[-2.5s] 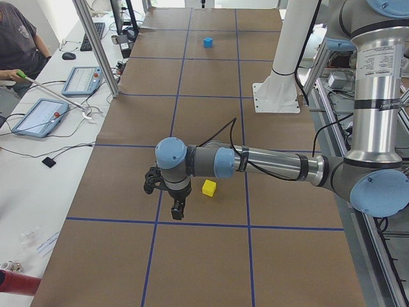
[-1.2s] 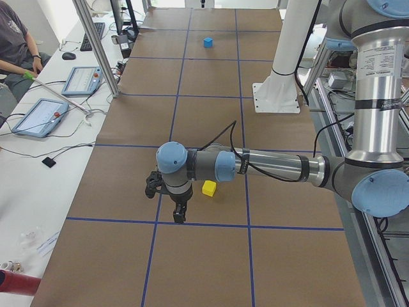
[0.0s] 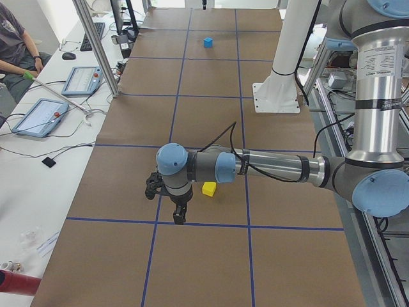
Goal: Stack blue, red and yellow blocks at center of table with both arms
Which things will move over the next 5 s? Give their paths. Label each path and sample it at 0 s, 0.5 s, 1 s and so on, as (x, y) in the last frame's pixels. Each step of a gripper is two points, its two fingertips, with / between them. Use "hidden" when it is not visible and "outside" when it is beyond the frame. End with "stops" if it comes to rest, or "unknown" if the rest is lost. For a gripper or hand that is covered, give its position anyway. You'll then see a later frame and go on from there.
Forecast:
blue block: (208, 43) (208, 43) (208, 43) (208, 43) (208, 43) (208, 43) (208, 43) (208, 43) (204, 48) (200, 54) (198, 71)
robot's right gripper: (205, 11)/(204, 6) (207, 20)/(205, 16) (207, 30)/(208, 25) (208, 37)/(211, 31) (209, 39)/(212, 34) (208, 44)/(211, 38) (208, 48)/(212, 42) (208, 48)/(211, 44) (205, 46)/(207, 43) (200, 59)/(202, 56) (200, 79)/(201, 74)

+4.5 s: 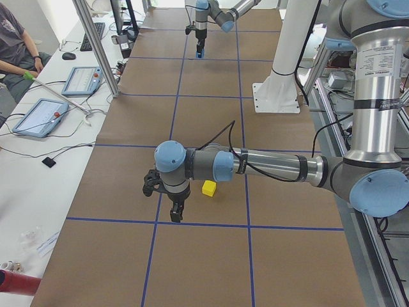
blue block: (200, 54) (198, 71) (197, 83) (197, 88) (197, 92) stops
robot's left gripper: (180, 218)/(186, 196) (178, 219)/(184, 197) (178, 219)/(184, 197) (178, 219)/(183, 196) (178, 219)/(183, 196) (177, 218)/(183, 196) (177, 218)/(183, 196) (177, 217)/(183, 195) (173, 211)/(179, 190) (175, 191)/(181, 173) (181, 175)/(189, 159)
robot's right gripper: (200, 59)/(202, 56) (200, 79)/(201, 74) (198, 91)/(198, 86) (198, 95)/(199, 91) (198, 97)/(199, 92) (199, 98)/(199, 93) (199, 99)/(199, 94) (199, 99)/(199, 92) (198, 95)/(199, 87) (198, 79)/(199, 71) (199, 67)/(200, 60)

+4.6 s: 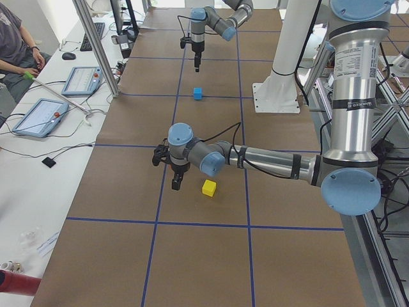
red block: hidden hidden (176, 162) (176, 162) (176, 162) (176, 162) (177, 150) (180, 127) (183, 105) (189, 92) (194, 84)
robot's left gripper: (177, 188)/(183, 171) (180, 170)/(188, 155) (174, 165)/(182, 152) (174, 167)/(182, 153) (172, 167)/(180, 154) (172, 168)/(179, 156) (175, 169)/(179, 161) (172, 150)/(176, 142) (181, 113)/(183, 106) (192, 91)/(193, 85) (195, 89)/(195, 84)
robot's right gripper: (198, 74)/(199, 67) (199, 67)/(200, 60) (199, 66)/(201, 59) (200, 66)/(201, 59) (199, 66)/(201, 59) (199, 66)/(201, 59) (199, 66)/(200, 59) (198, 65)/(200, 58) (195, 56)/(196, 49) (195, 40)/(195, 34) (195, 34)/(196, 28)

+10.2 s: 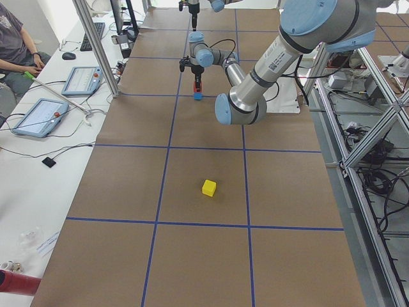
robot's left gripper: (198, 92)/(199, 87) (199, 92)/(199, 87) (198, 93)/(199, 85) (197, 85)/(198, 76) (202, 107)/(204, 96) (212, 154)/(216, 140) (205, 169)/(211, 155) (199, 186)/(206, 172) (199, 192)/(206, 177) (202, 194)/(208, 178) (201, 195)/(208, 180)

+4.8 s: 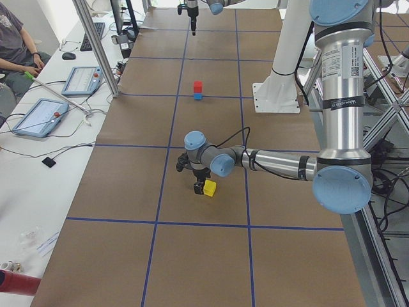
yellow block: (209, 188) (209, 188) (209, 188) (209, 188) (204, 163) (200, 137) (195, 112) (193, 81) (196, 78) stops
robot's left gripper: (202, 194)/(208, 179) (200, 198)/(207, 183) (200, 197)/(207, 182) (204, 199)/(210, 183) (205, 195)/(209, 184) (201, 172)/(203, 163) (193, 118)/(195, 110) (192, 86)/(193, 79) (195, 82)/(195, 76) stops

